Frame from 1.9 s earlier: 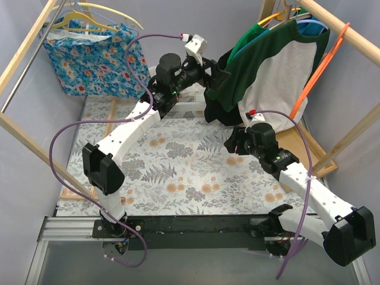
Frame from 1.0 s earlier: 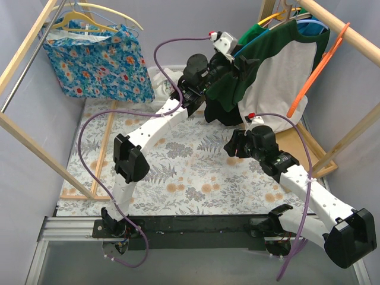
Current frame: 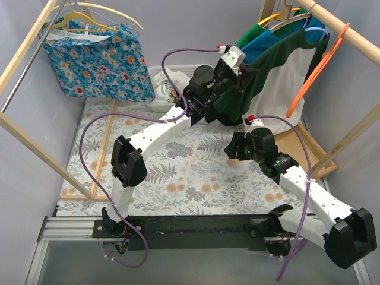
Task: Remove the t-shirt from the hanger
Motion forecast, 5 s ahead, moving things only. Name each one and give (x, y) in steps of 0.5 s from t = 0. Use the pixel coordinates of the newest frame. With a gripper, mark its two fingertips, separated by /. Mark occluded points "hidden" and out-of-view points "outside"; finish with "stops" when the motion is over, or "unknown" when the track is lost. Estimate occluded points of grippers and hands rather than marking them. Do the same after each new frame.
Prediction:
green and white t-shirt: (274, 81) (275, 87) (277, 90) (281, 89) (283, 87) (282, 84) (281, 83) (268, 84) (231, 92) (180, 88) (171, 107)
light blue hanger: (289, 49) (291, 57) (294, 60) (299, 60) (301, 57) (300, 53) (297, 52) (283, 54) (236, 65) (181, 34) (178, 68)
robot's left gripper: (257, 67)/(259, 69) (268, 65)/(270, 68) (267, 66)/(269, 68) (269, 39)/(281, 52) (270, 69)/(273, 72) (269, 67)/(271, 69) (267, 65)/(269, 67) (244, 71)/(247, 74) (196, 85)/(199, 87) (129, 79)/(133, 81) (148, 106)/(151, 108)
robot's right gripper: (225, 149)/(236, 149) (226, 149)/(236, 148) (226, 149)/(237, 149) (226, 149)/(237, 149) (226, 149)/(237, 149) (226, 150)/(236, 150) (226, 150)/(236, 150) (226, 151)/(236, 151) (225, 152)/(235, 151) (222, 146)/(233, 145) (224, 133)/(236, 128)

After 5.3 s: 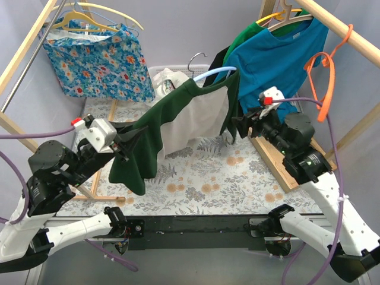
green and white t-shirt: (175, 125) (181, 154) (181, 158) (183, 158) (178, 167) (176, 172) (176, 170) (177, 172) (183, 165) (173, 164) (167, 160)
light blue hanger: (188, 102) (191, 130) (194, 136) (195, 136) (188, 145) (185, 150) (185, 149) (186, 149) (184, 140) (172, 136) (167, 134)
orange hanger: (325, 76) (338, 77) (335, 79) (330, 78) (326, 76) (322, 74) (320, 74) stops
robot's left gripper: (145, 121)/(148, 124) (145, 144)/(147, 148) (147, 147)/(149, 150) (126, 126)/(148, 144) (147, 99)/(172, 109) (174, 107)/(190, 113) (181, 111)/(185, 113) (191, 116)/(195, 118) (194, 113)/(195, 114) (175, 110)/(176, 112) (159, 113)/(160, 114)
robot's right gripper: (232, 117)/(246, 109) (227, 110)/(238, 90) (219, 118)/(219, 118) (219, 123)/(219, 122) (208, 132)/(208, 131) (206, 137)/(206, 136) (208, 137)/(208, 137) (209, 138)/(209, 138) (208, 138)/(212, 126) (215, 135)/(226, 121) (208, 132)/(218, 121)

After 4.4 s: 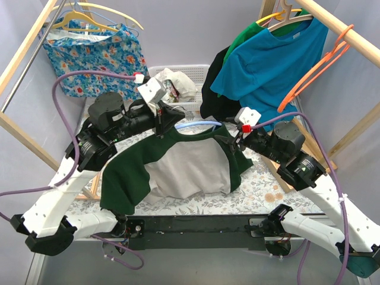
green and white t-shirt: (175, 165) (169, 161) (163, 158) (164, 159) (170, 165) (172, 171) (169, 173) (166, 173) (169, 172) (177, 168) (180, 167)
light blue hanger: (174, 137) (169, 135) (163, 132) (171, 125) (186, 127) (189, 144) (185, 157) (184, 163) (191, 163) (209, 156) (220, 153)
robot's left gripper: (184, 113)/(185, 114) (160, 111)/(161, 112) (158, 113)/(159, 114) (163, 111)/(164, 112) (189, 111)/(190, 112) (189, 131)/(190, 132) (185, 151)/(185, 152) (186, 156)/(186, 157) (179, 148)/(185, 165) (174, 150)/(185, 161) (174, 148)/(175, 148)
robot's right gripper: (215, 134)/(225, 119) (213, 135)/(224, 122) (213, 122)/(213, 122) (222, 128)/(222, 128) (211, 154)/(213, 152) (206, 147)/(213, 138) (203, 155)/(207, 140) (197, 161)/(199, 150) (202, 161)/(203, 159) (224, 152)/(224, 151) (234, 152)/(235, 151)

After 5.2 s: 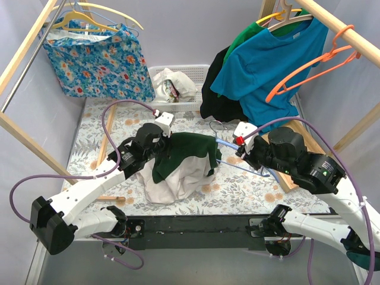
light blue hanger: (221, 152) (224, 153) (227, 153) (238, 150) (236, 148) (232, 147) (225, 153) (223, 160) (218, 165) (216, 162) (215, 158)
robot's left gripper: (171, 145)/(172, 146) (170, 145)/(177, 147) (171, 143)/(172, 143) (155, 134)/(156, 134) (147, 134)/(148, 134) (139, 133)/(152, 130) (144, 122)/(162, 125) (162, 125)/(175, 133) (174, 145)/(176, 158) (175, 154)/(175, 162) (175, 158)/(175, 161)
robot's right gripper: (236, 152)/(237, 150) (239, 153)/(239, 151) (241, 154)/(241, 153) (252, 153)/(253, 152) (258, 151)/(260, 150) (256, 150)/(257, 148) (242, 153)/(243, 152) (241, 160)/(241, 159) (237, 165)/(238, 164) stops

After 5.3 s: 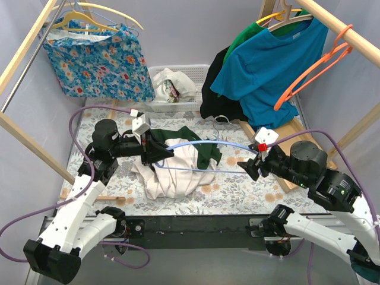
light blue hanger: (214, 156) (210, 130) (217, 109) (243, 92) (279, 68) (311, 59) (322, 57) (325, 61) (328, 61) (320, 64) (311, 71)
robot's left gripper: (173, 151)/(174, 153) (166, 134)/(168, 136) (172, 104)/(174, 106) (208, 96)/(210, 99) (246, 71)/(248, 74) (276, 71)/(279, 74) (278, 74)/(281, 77) (282, 78)/(284, 81) (284, 74)/(286, 77) (275, 73)/(291, 89) (243, 64)/(267, 86)
robot's right gripper: (236, 162)/(247, 146) (247, 149)/(263, 136) (227, 166)/(237, 153) (214, 180)/(221, 167) (212, 187)/(219, 177) stops

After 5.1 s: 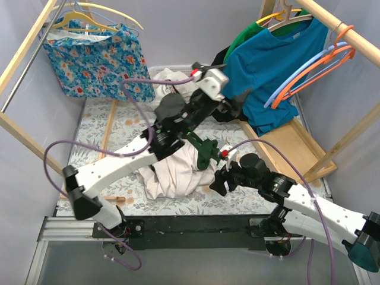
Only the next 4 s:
green and white t-shirt: (177, 163) (177, 162) (177, 162) (176, 162) (177, 154) (179, 91) (172, 68) (175, 73) (179, 80)
robot's left gripper: (227, 65)/(252, 87) (168, 105)/(194, 117) (139, 117)/(167, 120) (141, 128)/(167, 131) (137, 139)/(162, 141) (140, 145)/(164, 148) (139, 145)/(163, 148) (141, 146)/(166, 149) (142, 146)/(167, 149)
robot's right gripper: (209, 186)/(218, 175) (185, 167)/(198, 155) (177, 164)/(190, 153) (186, 155)/(186, 155) (186, 141)/(186, 141) (185, 72)/(185, 72) (178, 44)/(178, 44) (192, 56)/(192, 56) (203, 74)/(204, 74)

